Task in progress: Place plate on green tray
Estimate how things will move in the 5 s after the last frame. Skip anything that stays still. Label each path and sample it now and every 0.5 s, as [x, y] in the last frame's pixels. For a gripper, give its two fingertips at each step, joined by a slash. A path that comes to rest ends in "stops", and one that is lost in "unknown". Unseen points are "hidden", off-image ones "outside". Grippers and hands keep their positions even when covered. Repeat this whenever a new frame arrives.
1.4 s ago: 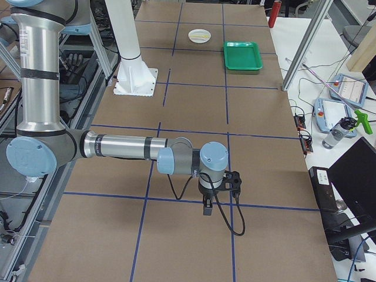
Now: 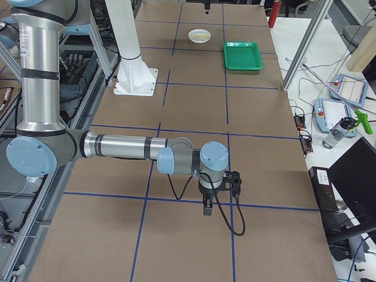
white plate with yellow utensil: [200, 36] [200, 36] [200, 36] [200, 37] [201, 38] [213, 38] [224, 40] [232, 47] [241, 54] stops
right gripper: [207, 14]/[207, 12] [205, 24]/[205, 22] [203, 31]/[203, 29] [202, 32]/[202, 31] [202, 33]/[202, 32] [214, 33]/[214, 32] [225, 35]/[225, 34] [233, 41]/[233, 40] [241, 48]/[241, 47] [238, 39]/[238, 37] [236, 29]/[236, 27]

